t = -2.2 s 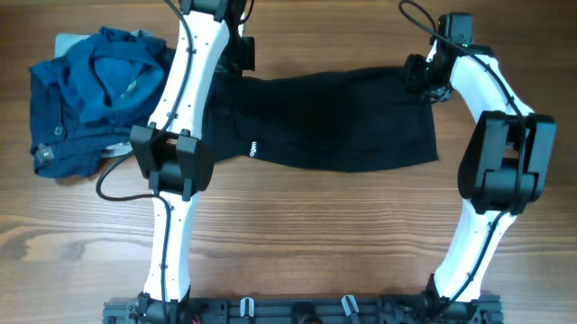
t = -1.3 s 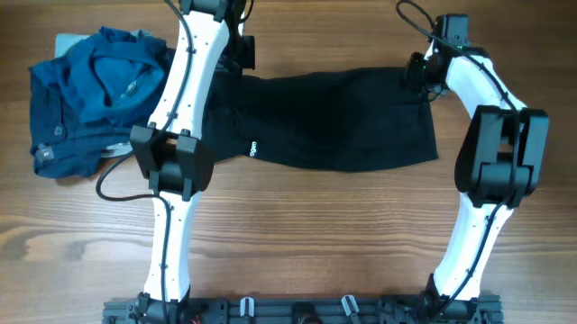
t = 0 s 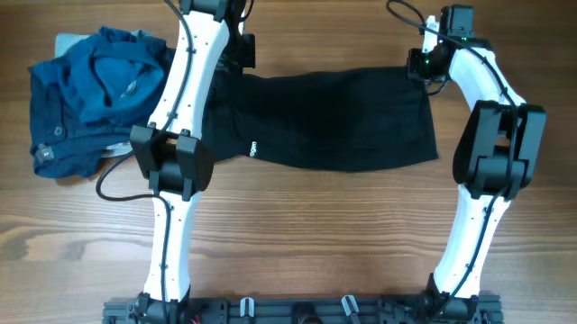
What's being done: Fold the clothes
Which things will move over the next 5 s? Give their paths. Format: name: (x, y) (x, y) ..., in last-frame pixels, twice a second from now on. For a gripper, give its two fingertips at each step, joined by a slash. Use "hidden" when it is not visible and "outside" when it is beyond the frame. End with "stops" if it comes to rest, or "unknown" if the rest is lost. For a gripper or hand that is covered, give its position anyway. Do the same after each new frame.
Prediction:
black shirt: (307, 120) (307, 119) (302, 127) (297, 131) (296, 131) (296, 131) (324, 129) (332, 126) (315, 125) stops
robot's left gripper: (236, 71)/(236, 71) (226, 70)/(226, 70) (218, 81)/(218, 81) (211, 121)/(212, 121) (190, 113)/(232, 114) (162, 65)/(208, 57) (161, 65)/(207, 58) (161, 65)/(207, 58) (161, 65)/(207, 58) (164, 65)/(207, 58) (198, 112)/(230, 108)
robot's right gripper: (407, 70)/(419, 71) (430, 67)/(430, 67) (438, 100)/(438, 100) (432, 124)/(441, 127) (420, 120)/(453, 130) (419, 136)/(436, 140) (438, 138)/(439, 138) (442, 114)/(443, 114) (358, 121)/(362, 121) (348, 121)/(349, 121) (348, 84)/(372, 84)

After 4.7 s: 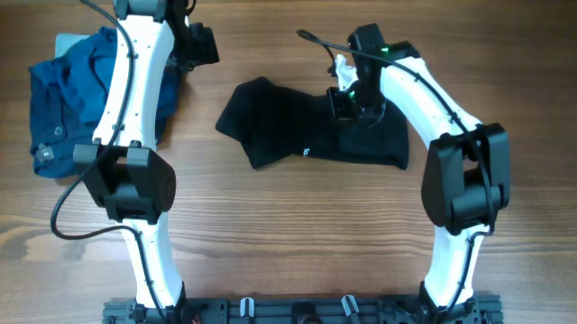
black shirt: (311, 125) (311, 125) (313, 125) (285, 120) (301, 120) (316, 123) (331, 129) (331, 129) (331, 129) (336, 126) (369, 137)
robot's left gripper: (173, 68)/(210, 61) (212, 120)/(241, 119) (236, 124)/(236, 124) (211, 97)/(211, 97) (232, 89)/(232, 89) (335, 110)/(335, 111) (353, 100)/(368, 111) (286, 42)/(332, 54) (220, 49)/(267, 48) (218, 51)/(265, 50) (214, 55)/(262, 54)
robot's right gripper: (329, 123)/(329, 123) (349, 85)/(373, 85) (351, 86)/(374, 86) (372, 88)/(377, 89) (355, 138)/(355, 138) (356, 138)/(356, 138) (457, 64)/(460, 68) (422, 77)/(431, 84) (330, 116)/(344, 116) (356, 104)/(357, 104) (411, 148)/(411, 148)

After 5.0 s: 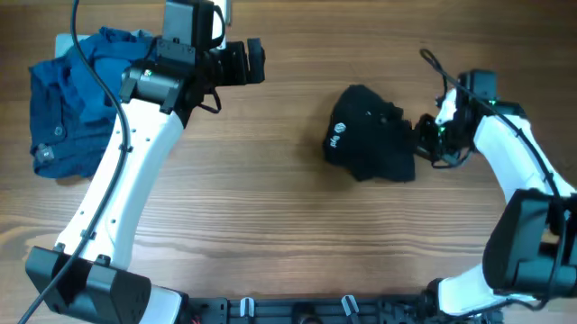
black shirt: (369, 137) (368, 138) (368, 138) (368, 138) (367, 137) (338, 128) (318, 122) (316, 124) (314, 125) (316, 129) (272, 79)
robot's left gripper: (214, 55)/(262, 54) (215, 62)/(262, 61) (265, 88)/(309, 96) (299, 138)/(339, 154) (324, 149)/(360, 167) (271, 117)/(308, 130) (236, 89)/(275, 108) (343, 138)/(360, 180) (322, 131)/(339, 161) (334, 152)/(334, 153) (319, 136)/(320, 137)
robot's right gripper: (411, 148)/(411, 148) (407, 103)/(435, 118) (414, 87)/(443, 104) (413, 88)/(443, 105) (415, 88)/(446, 105) (415, 88)/(446, 105) (419, 75)/(450, 92) (436, 71)/(467, 91) (445, 69)/(476, 90) stops

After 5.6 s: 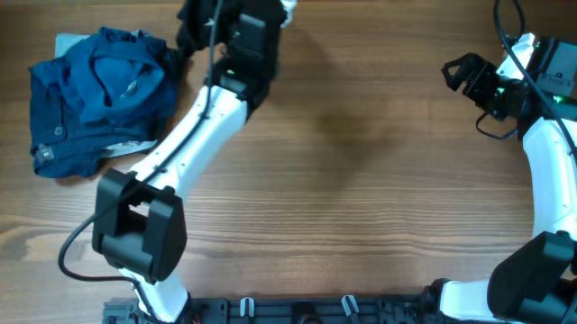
black shirt: (221, 22) (87, 15) (65, 45) (90, 57) (139, 55) (143, 59) (134, 62) (125, 65) stops
robot's left gripper: outside outside (15, 42)/(17, 43) (116, 39)/(118, 39) (174, 44)/(193, 49) outside (100, 29)/(145, 30) (76, 58)/(117, 45) (37, 31)/(92, 17) (156, 70)/(202, 67) (165, 70)/(210, 68)
robot's right gripper: (445, 68)/(476, 89) (445, 67)/(475, 90) (446, 65)/(474, 88) (444, 66)/(471, 89) (443, 66)/(471, 90) (443, 65)/(470, 90) (443, 63)/(468, 89) (442, 61)/(466, 87) (449, 50)/(480, 70) (473, 41)/(532, 36) (458, 74)/(511, 71)

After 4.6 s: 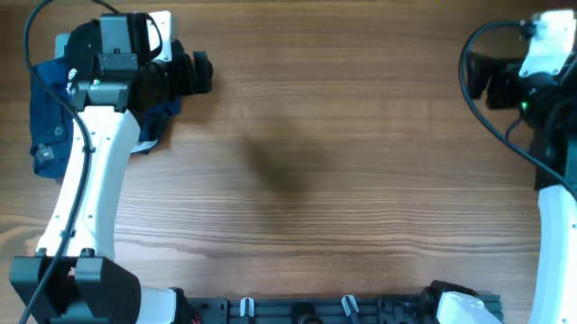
robot's left gripper: (164, 70)/(210, 68) (165, 70)/(210, 68) (165, 70)/(211, 68) (165, 71)/(211, 68) (165, 71)/(211, 68) (165, 71)/(211, 68) (167, 77)/(212, 75) (165, 141)/(213, 149) (171, 168)/(217, 178) stops
robot's right gripper: (468, 56)/(526, 51) (457, 76)/(510, 73) (461, 99)/(521, 96) (411, 166)/(458, 158) (400, 172)/(446, 162) stops

